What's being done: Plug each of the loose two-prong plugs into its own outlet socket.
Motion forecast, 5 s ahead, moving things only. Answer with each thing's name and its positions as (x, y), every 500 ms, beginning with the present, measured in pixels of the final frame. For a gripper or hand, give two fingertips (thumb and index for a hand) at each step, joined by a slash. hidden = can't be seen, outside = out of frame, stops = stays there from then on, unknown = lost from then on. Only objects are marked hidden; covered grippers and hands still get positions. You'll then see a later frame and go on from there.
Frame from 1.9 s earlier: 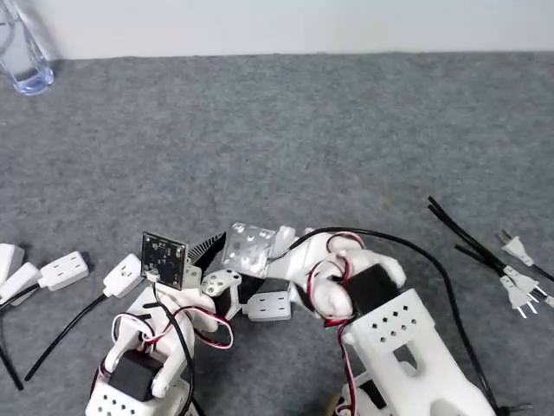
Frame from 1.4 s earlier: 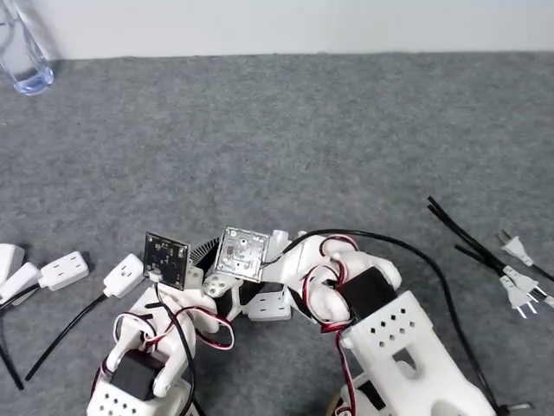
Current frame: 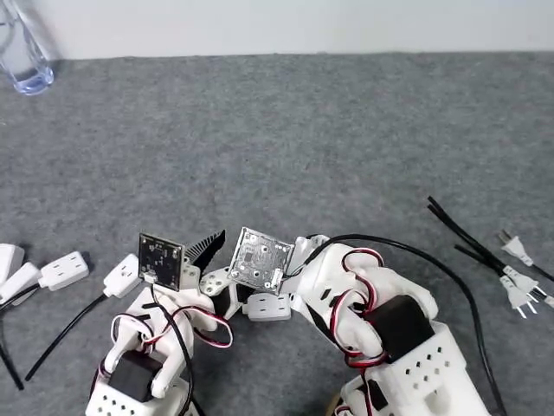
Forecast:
white outlet socket with black cord: (267, 306) (267, 306) (267, 306) (267, 306) (267, 306) (267, 306) (267, 306) (265, 308) (261, 311) stops
white two-prong plug with black cord: hidden hidden hidden hidden (297, 278) (291, 283) (285, 287) (283, 294) (280, 300) stops
left gripper: (226, 229)/(262, 276) (221, 228)/(260, 274) (187, 229)/(233, 251) (123, 247)/(171, 240) (79, 283)/(121, 276) (79, 283)/(120, 276) (78, 283)/(119, 276) (78, 283)/(119, 276) (78, 283)/(119, 276) (77, 283)/(118, 276) (72, 284)/(114, 277)
right gripper: (299, 293)/(307, 276) (297, 290)/(305, 274) (296, 288)/(305, 272) (296, 289)/(303, 272) (291, 289)/(294, 272) (288, 293)/(287, 275) (284, 298)/(281, 279) (282, 304)/(279, 286) (280, 310)/(276, 292) stops

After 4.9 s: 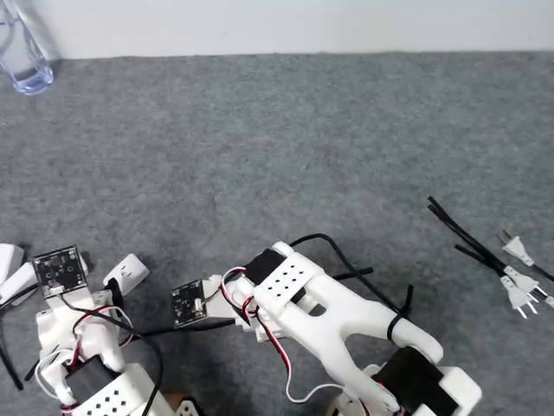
white outlet socket with black cord: (260, 316) (261, 310) (293, 258) (332, 179) (328, 103) (330, 90) (325, 91) (329, 79) (333, 81) (344, 49) (333, 42)
white two-prong plug with black cord: (279, 303) (281, 302) (317, 258) (358, 192) (352, 117) (351, 108) (346, 106) (349, 95) (356, 91) (370, 47) (358, 49)
right gripper: (280, 313)/(274, 295) (280, 311)/(276, 293) (313, 267)/(314, 249) (350, 199)/(358, 182) (344, 121)/(351, 103) (339, 105)/(341, 79) (336, 103)/(332, 76) (341, 92)/(337, 60) (347, 83)/(335, 40) (359, 42)/(352, 0) (357, 54)/(374, 4)
human hand: outside outside outside outside outside (359, 356)/(361, 338) (377, 359)/(364, 352) (403, 367)/(356, 362) (409, 394)/(379, 368) (478, 377)/(436, 351) (433, 409)/(422, 378)

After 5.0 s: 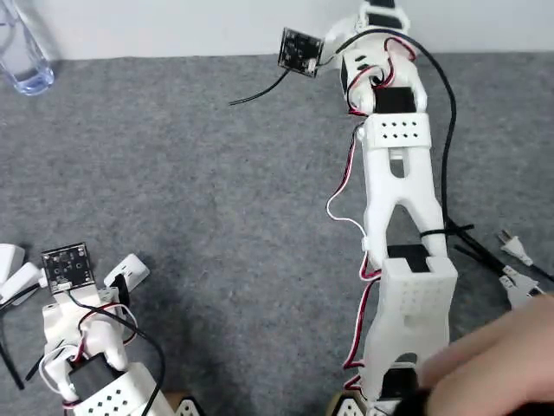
white outlet socket with black cord: (333, 42) (331, 86) (332, 108) stops
white two-prong plug with black cord: (358, 49) (344, 102) (339, 127) stops
left gripper: (80, 281)/(121, 274) (79, 281)/(121, 274) (79, 281)/(121, 274) (75, 281)/(120, 272) (74, 281)/(120, 271) (77, 281)/(121, 273) (77, 281)/(121, 273) (75, 280)/(119, 270) (74, 268)/(144, 252) (66, 283)/(146, 269) (73, 273)/(160, 280)
right gripper: (357, 54)/(374, 4) (337, 108)/(354, 84) (328, 133)/(348, 119) (338, 142)/(362, 131) (340, 208)/(360, 181) (329, 222)/(358, 199) (374, 257)/(401, 244) (390, 265)/(417, 260) (361, 282)/(388, 272) (341, 282)/(367, 272) (339, 285)/(363, 276)

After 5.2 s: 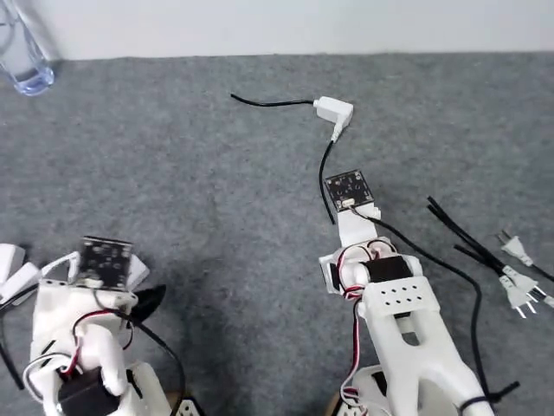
white outlet socket with black cord: (125, 276) (125, 276) (125, 276) (125, 276) (125, 276) (125, 276) (125, 276) (123, 258) (163, 244) (238, 251) (256, 254)
left gripper: (76, 269)/(165, 285) (54, 251)/(143, 291) (72, 257)/(148, 301) (91, 263)/(152, 310) (98, 266)/(147, 306) (110, 264)/(143, 287) (114, 264)/(142, 288) (116, 246)/(143, 272) (164, 232)/(185, 262) (244, 239)/(252, 272) (258, 241)/(263, 277)
right gripper: (338, 287)/(362, 277) (338, 289)/(360, 280) (338, 289)/(360, 280) (338, 289)/(359, 280) (338, 289)/(358, 280) (338, 289)/(358, 280) (338, 289)/(359, 280) (342, 288)/(363, 278) (363, 279)/(385, 273) (396, 270)/(421, 269) (405, 271)/(430, 271)

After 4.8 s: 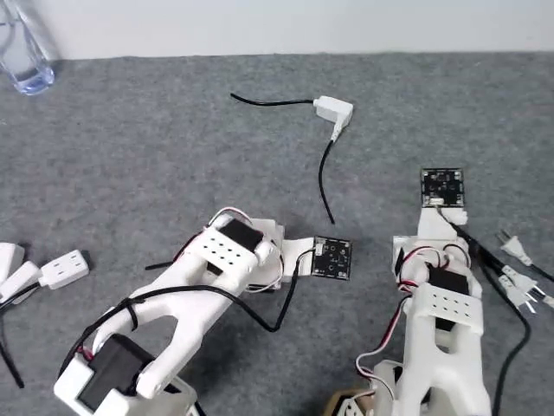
white outlet socket with black cord: (256, 254) (257, 255) (257, 256) (258, 257) (259, 260) (263, 261) (267, 258) (270, 269) (273, 280) (275, 287) (274, 290)
left gripper: (259, 240)/(261, 273) (258, 242)/(266, 283) (257, 243)/(271, 293) (255, 244)/(275, 303) (256, 246)/(278, 308) (256, 244)/(277, 302) (249, 232)/(263, 270) (258, 245)/(269, 283) (268, 258)/(275, 295) (273, 266)/(280, 305) (270, 264)/(284, 313)

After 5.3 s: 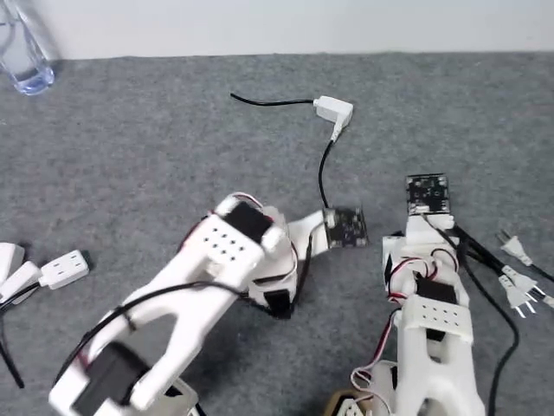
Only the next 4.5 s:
white two-prong plug with black cord: (516, 295) (516, 295) (516, 295) (516, 295) (515, 295) (509, 295) (489, 288) (446, 271) (393, 250) (378, 249)
left gripper: (268, 263)/(286, 317) (228, 274)/(255, 313) (187, 285)/(224, 309) (154, 293)/(199, 306) stops
right gripper: (396, 274)/(423, 272) (431, 284)/(458, 276) (467, 295)/(493, 281) (497, 303)/(521, 284) (502, 302)/(524, 284) (500, 300)/(517, 287) (481, 293)/(497, 282) (438, 272)/(454, 268) (385, 242)/(402, 250) (377, 234)/(393, 246)

